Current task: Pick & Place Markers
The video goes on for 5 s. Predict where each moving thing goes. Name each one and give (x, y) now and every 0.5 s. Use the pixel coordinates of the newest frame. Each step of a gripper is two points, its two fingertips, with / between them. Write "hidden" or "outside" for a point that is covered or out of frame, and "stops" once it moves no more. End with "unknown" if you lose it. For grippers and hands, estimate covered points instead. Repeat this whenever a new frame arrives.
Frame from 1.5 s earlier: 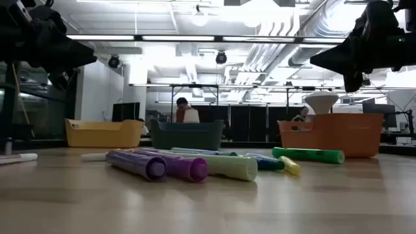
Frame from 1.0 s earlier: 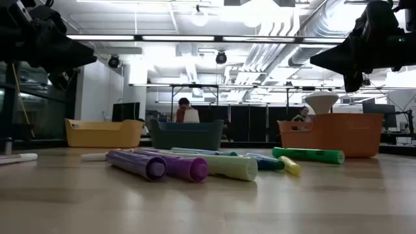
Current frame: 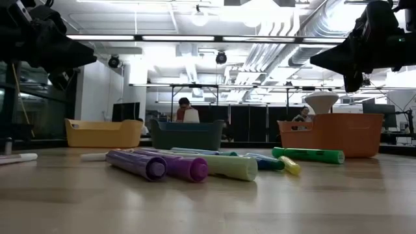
robot's right gripper: (308, 71)/(308, 71) (308, 71)/(308, 71) (308, 71)/(308, 71) (308, 71)/(308, 71) (308, 71)/(308, 71) (306, 60)/(306, 60) (299, 57)/(299, 57) (283, 63)/(283, 63) (303, 112)/(303, 112) (311, 113)/(311, 113) (312, 122)/(329, 125)

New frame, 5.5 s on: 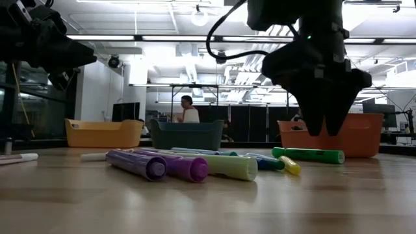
green marker: (308, 155) (308, 155) (309, 155) (311, 155) (312, 155) (294, 132) (268, 82) (289, 81) (322, 94) (319, 116) hidden
robot's right gripper: (312, 149)/(329, 148) (316, 163)/(338, 162) (311, 176)/(333, 176) (323, 177)/(333, 176) (327, 177)/(333, 176) (307, 152)/(314, 154) (269, 89)/(275, 93) (297, 83)/(302, 85) (337, 103)/(343, 103) (325, 136)/(331, 137) (316, 149)/(322, 150)

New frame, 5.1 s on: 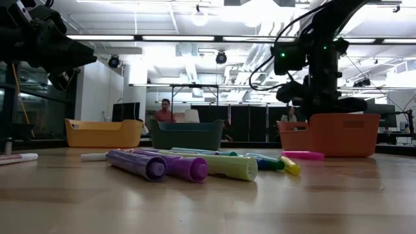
robot's right gripper: (316, 151)/(322, 152) (319, 153)/(325, 154) (317, 153)/(326, 154) (307, 146)/(319, 148) (298, 119)/(309, 120) (298, 107)/(309, 111) (314, 133)/(326, 134) (303, 159)/(315, 157) (305, 166)/(317, 163) (301, 175)/(313, 173) (305, 175)/(308, 174)

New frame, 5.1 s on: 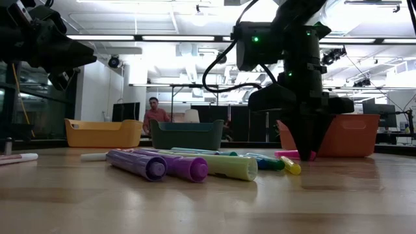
pink marker: (295, 155) (292, 137) (290, 120) (269, 96) (243, 83) (216, 87) (196, 99) (192, 114) (193, 122) (195, 123) hidden
robot's right gripper: (305, 175)/(308, 175) (306, 168)/(309, 168) (304, 145)/(307, 145) (272, 101)/(274, 103) (253, 98)/(255, 100) (222, 99)/(223, 100) (205, 114)/(205, 114) (198, 126)/(198, 126) (204, 132)/(204, 131) stops

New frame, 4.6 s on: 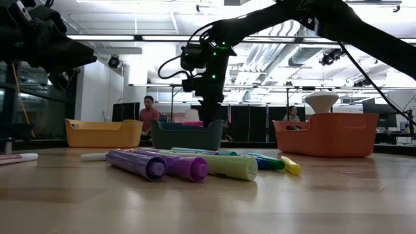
yellow marker: (289, 165) (289, 165) (289, 165) (289, 165) (289, 165) (289, 165) (289, 165) (289, 165) (291, 165) (296, 165) (302, 166)
robot's right gripper: (206, 132)/(206, 132) (206, 127)/(207, 126) (217, 106)/(222, 106) (232, 98)/(238, 98) (244, 101)/(251, 100) (288, 127)/(299, 126) (286, 151)/(303, 152) (271, 161)/(289, 162) (275, 172)/(292, 171) (282, 176)/(300, 175) (299, 188)/(319, 187)

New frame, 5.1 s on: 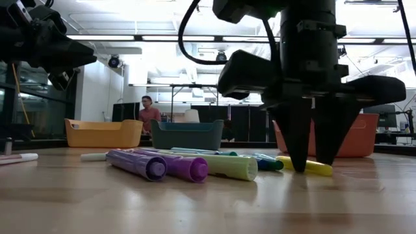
yellow marker: (304, 166) (308, 166) (313, 144) (317, 109) (284, 69) (233, 32) (209, 19) (185, 5) hidden hidden hidden
robot's left gripper: (96, 59)/(94, 53) (96, 59)/(94, 53) (96, 59)/(94, 53) (96, 59)/(94, 53) (96, 59)/(94, 53) (99, 49)/(97, 43) (101, 15)/outside outside outside outside outside
robot's right gripper: (301, 195)/(321, 195) (313, 208)/(320, 206) (325, 204)/(327, 203) (334, 137)/(336, 138) (286, 77)/(287, 79) (227, 45)/(228, 47) (188, 17)/(189, 20) (179, 13)/(180, 15) (174, 3)/(175, 6) outside outside

